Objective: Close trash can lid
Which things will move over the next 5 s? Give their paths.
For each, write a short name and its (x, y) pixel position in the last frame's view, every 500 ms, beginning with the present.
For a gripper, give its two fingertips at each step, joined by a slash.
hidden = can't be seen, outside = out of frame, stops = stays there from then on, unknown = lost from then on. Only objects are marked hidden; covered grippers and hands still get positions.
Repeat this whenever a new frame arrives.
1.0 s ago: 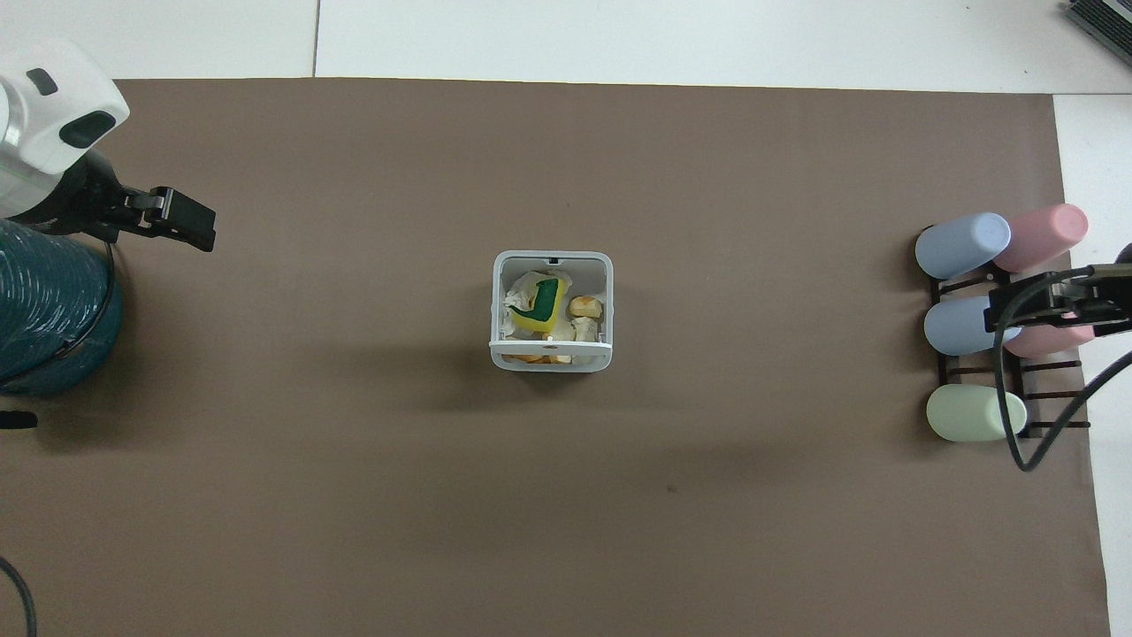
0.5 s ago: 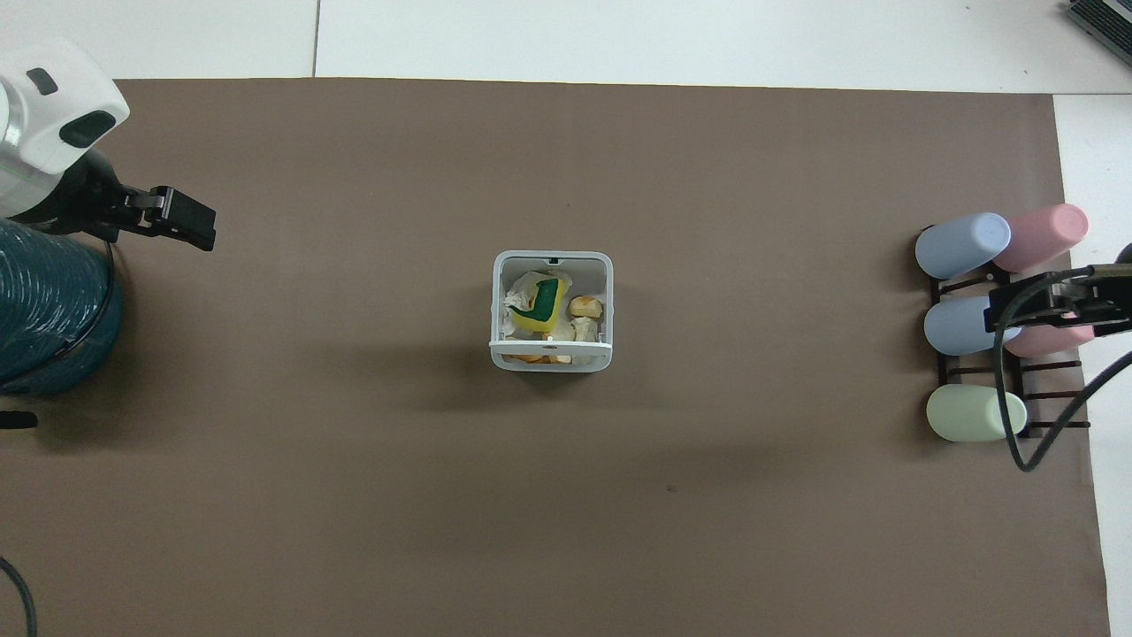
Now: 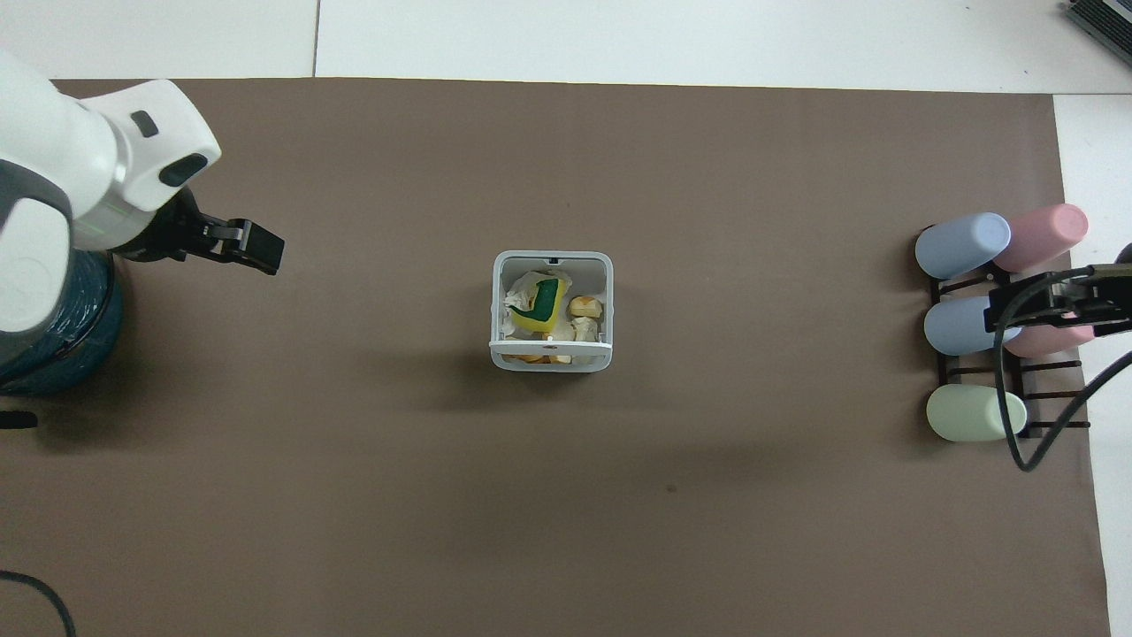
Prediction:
white trash can lid: (552, 354) (552, 354) (552, 354) (552, 354) (552, 340) (552, 311) stops
robot's left gripper: (261, 256)/(174, 244) (378, 334)/(345, 331) (482, 386)/(456, 385) (528, 354)/(503, 356) (552, 303)/(529, 307) (551, 285)/(530, 291) (554, 283)/(534, 289) (554, 284)/(534, 290) (544, 288)/(542, 289) stops

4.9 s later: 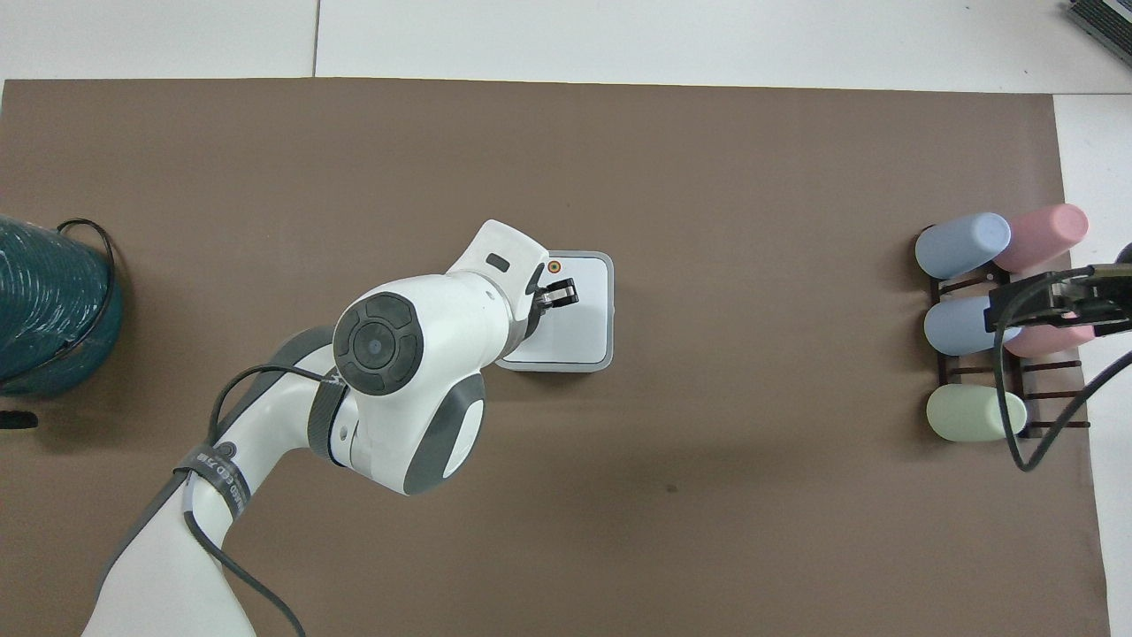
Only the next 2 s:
robot's left gripper: (549, 287)/(548, 287) (479, 259)/(478, 259) (304, 237)/(303, 237) (165, 265)/(157, 264) (188, 263)/(104, 259)

